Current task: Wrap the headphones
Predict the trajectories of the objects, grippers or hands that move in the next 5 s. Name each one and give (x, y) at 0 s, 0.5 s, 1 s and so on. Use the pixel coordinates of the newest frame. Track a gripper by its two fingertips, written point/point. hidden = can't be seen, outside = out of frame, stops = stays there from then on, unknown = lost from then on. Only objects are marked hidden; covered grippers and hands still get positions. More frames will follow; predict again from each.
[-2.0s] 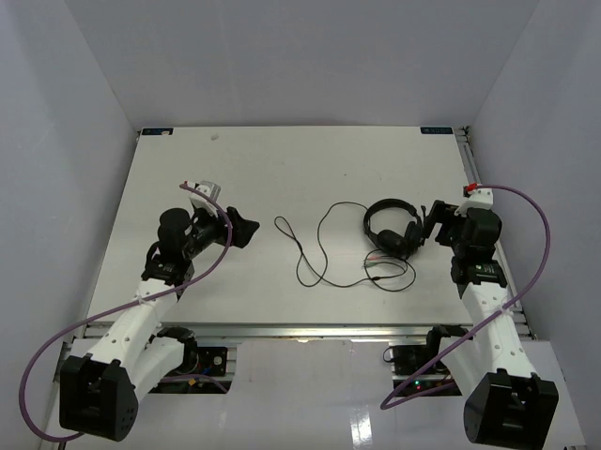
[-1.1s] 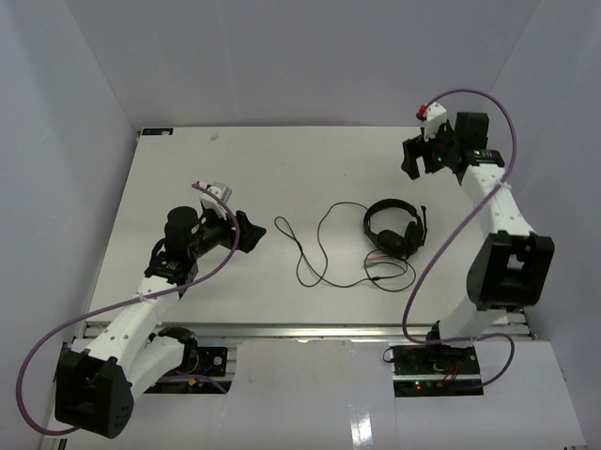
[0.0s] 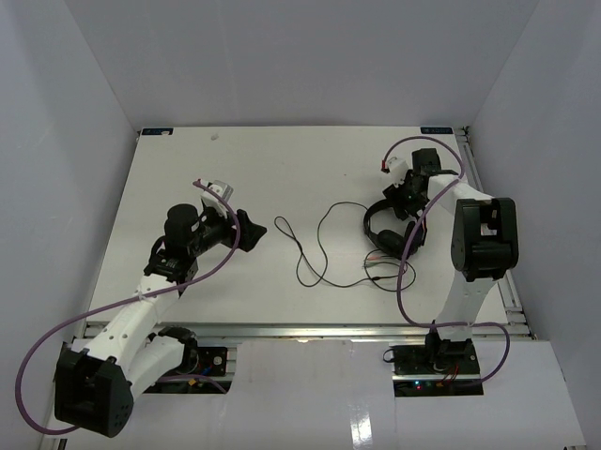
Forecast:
black headphones: (394, 229) (387, 232) (343, 240) (338, 237) (335, 231) stops
thin black headphone cable: (340, 255) (338, 255) (336, 271) (333, 273) (330, 272) (317, 272) (307, 275) stops
robot's left gripper: (243, 217)/(265, 228) (248, 219)/(270, 231) (279, 219)/(296, 235) (286, 205)/(304, 222) (291, 206)/(308, 222) (250, 212)/(275, 225) (248, 224)/(272, 235) (245, 227)/(269, 238) stops
robot's right gripper: (397, 216)/(412, 205) (396, 213)/(398, 211) (338, 210)/(339, 206) (336, 208)/(337, 204) (336, 197)/(338, 193) (353, 211)/(357, 210) (357, 221)/(369, 220) (335, 209)/(350, 187) (329, 210)/(330, 186) (334, 209)/(333, 192) (333, 205)/(333, 202)

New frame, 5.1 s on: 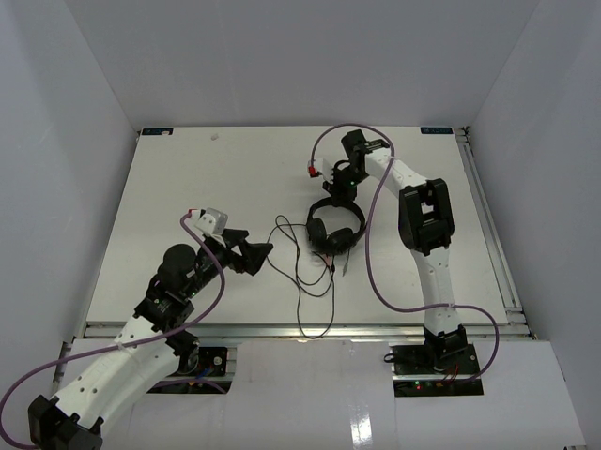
black headphones: (336, 227) (337, 220) (345, 210) (350, 202) (351, 194) (354, 193) (359, 193) (355, 204) (352, 205) (350, 184) (354, 166)
thin black headphone cable: (304, 275) (301, 265) (300, 253) (303, 247) (303, 245) (293, 248) (275, 253) (271, 257) (269, 258) (267, 251) (269, 244)
robot's left gripper: (249, 232)/(272, 244) (255, 240)/(275, 252) (270, 245)/(288, 258) (281, 232)/(299, 252) (301, 232)/(302, 233) (264, 209)/(264, 209) (235, 198)/(235, 198) (224, 183)/(250, 186) (291, 232)/(300, 259) (334, 240)/(341, 268) (337, 262)/(341, 274)
robot's right gripper: (333, 205)/(333, 203) (350, 194)/(352, 192) (375, 192)/(377, 191) (378, 169)/(381, 168) (371, 173)/(373, 171) (397, 169)/(400, 168) (391, 171)/(393, 170) (372, 181)/(374, 179) (364, 173)/(365, 171) (369, 162)/(371, 161) (382, 151)/(384, 151)

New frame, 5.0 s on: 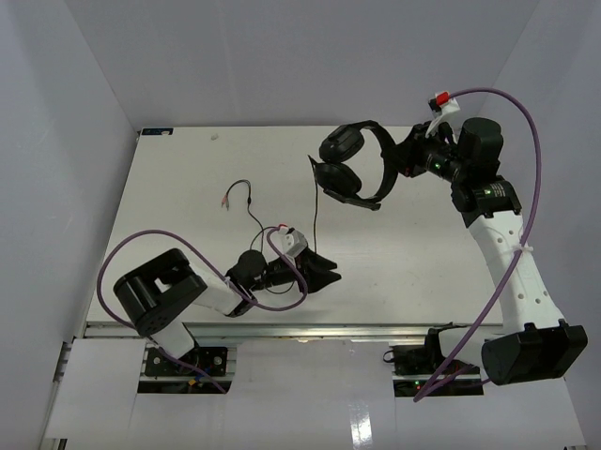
black headphones: (355, 165) (361, 154) (367, 137) (367, 128) (361, 140) (361, 158) (351, 166) (350, 176) (343, 196) (333, 224) (328, 235)
thin black headphone cable: (269, 244) (274, 243) (278, 242) (287, 242) (291, 245) (286, 247) (285, 246) (284, 241) (286, 230) stops
robot's left gripper: (338, 265)/(342, 276) (346, 302)/(347, 307) (346, 303)/(346, 303) (380, 271)/(380, 271) (383, 271)/(383, 271) (371, 254)/(371, 254) (370, 280)/(370, 280) (361, 224)/(361, 224) (341, 193)/(341, 193) (324, 173)/(324, 173) (327, 170)/(327, 170)
robot's right gripper: (382, 151)/(384, 150) (394, 145)/(397, 145) (406, 130)/(408, 130) (398, 132)/(400, 133) (400, 143)/(403, 143) (388, 153)/(391, 152) (389, 143)/(392, 142) (387, 161)/(390, 160) (372, 172)/(374, 170) (359, 194)/(361, 192) (347, 204)/(348, 201)

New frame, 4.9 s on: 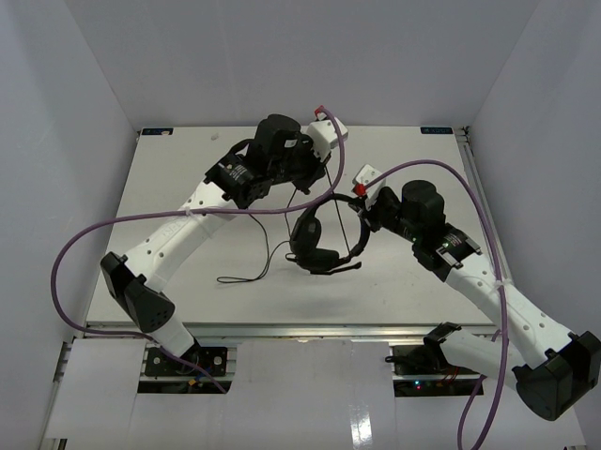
black headphones: (328, 234) (329, 234) (331, 228) (332, 225) (337, 202) (341, 190) (342, 188) (342, 188) (342, 187) (343, 174) (344, 162)
robot's left gripper: (323, 172)/(323, 172) (312, 193)/(312, 193) (307, 190)/(307, 190) (302, 186)/(302, 186) (299, 202)/(303, 206) (304, 211)/(308, 215) (306, 211)/(310, 216) (305, 217)/(309, 221) (306, 218)/(310, 222) (314, 223)/(318, 228) (331, 228)/(336, 237)
robot's right gripper: (348, 203)/(350, 200) (347, 198)/(349, 195) (353, 192)/(355, 189) (355, 191)/(357, 189) (361, 171)/(363, 169) (366, 163)/(368, 161) (368, 162)/(370, 160) (368, 162)/(370, 161) (368, 162)/(370, 161) (369, 148)/(371, 147) (371, 140)/(373, 139)

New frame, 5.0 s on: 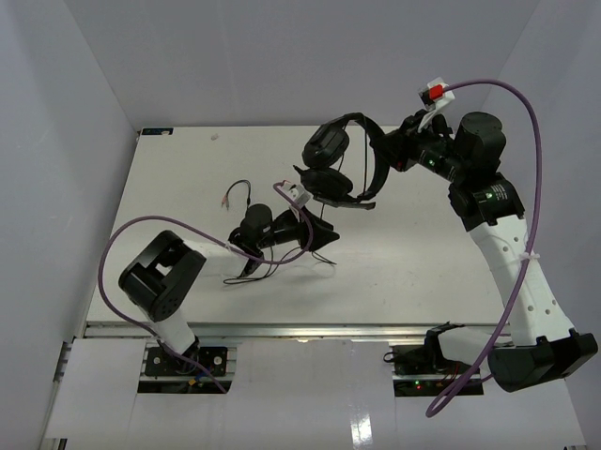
black headphones: (344, 161) (347, 149) (354, 137) (363, 131) (363, 142) (357, 161) (348, 178) (344, 188) (344, 206) (340, 221) (336, 231)
thin black headphone cable: (293, 219) (298, 216) (303, 216) (306, 219) (304, 224) (301, 229) (302, 235) (300, 234) (295, 231) (293, 230) (289, 228)
robot's left gripper: (334, 227)/(339, 235) (346, 250)/(348, 254) (355, 271)/(356, 272) (368, 288)/(368, 289) (359, 293)/(359, 293) (358, 286)/(358, 286) (369, 281)/(369, 283) (359, 254)/(359, 255) (340, 229)/(341, 230) (324, 200)/(325, 201) (317, 191)/(317, 192)
robot's right gripper: (371, 140)/(373, 139) (377, 128)/(380, 127) (389, 124)/(392, 123) (402, 121)/(405, 121) (401, 132)/(404, 132) (393, 149)/(396, 149) (383, 159)/(386, 158) (379, 179)/(382, 178) (371, 181)/(374, 179) (367, 196)/(369, 194) (356, 202)/(358, 199)

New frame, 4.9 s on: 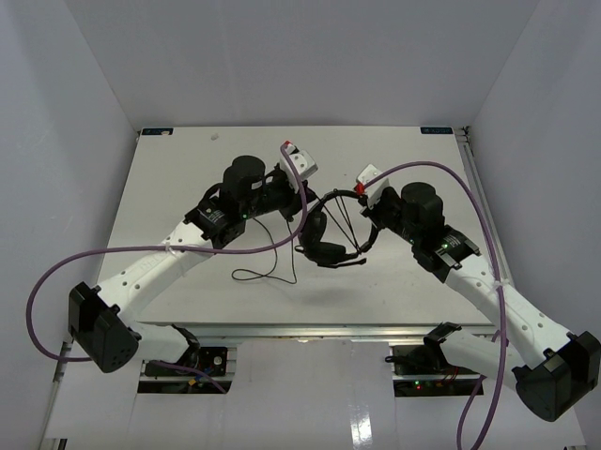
black headphones: (337, 230) (332, 238) (330, 240) (326, 244) (327, 234) (331, 203) (337, 163) (347, 140) (357, 126) (365, 125) (364, 134)
thin black headphone cable: (289, 228) (289, 229) (289, 229) (289, 231) (291, 226) (295, 217) (302, 204) (312, 195) (319, 196) (326, 200) (325, 207)
robot's left gripper: (314, 193)/(315, 194) (319, 189)/(319, 189) (320, 184)/(321, 185) (311, 199)/(315, 204) (316, 213)/(319, 220) (324, 229)/(327, 234) (322, 266)/(323, 267) (330, 285)/(330, 285) (339, 299)/(339, 299) (354, 308)/(354, 308) (348, 313)/(348, 313)
robot's right gripper: (360, 199)/(362, 197) (351, 206)/(352, 203) (346, 207)/(348, 204) (340, 207)/(341, 205) (339, 198)/(340, 195) (342, 172)/(344, 169) (361, 135)/(363, 133) (378, 120)/(381, 119) (393, 113)/(396, 113) (403, 117)/(406, 117) (403, 125)/(406, 125)

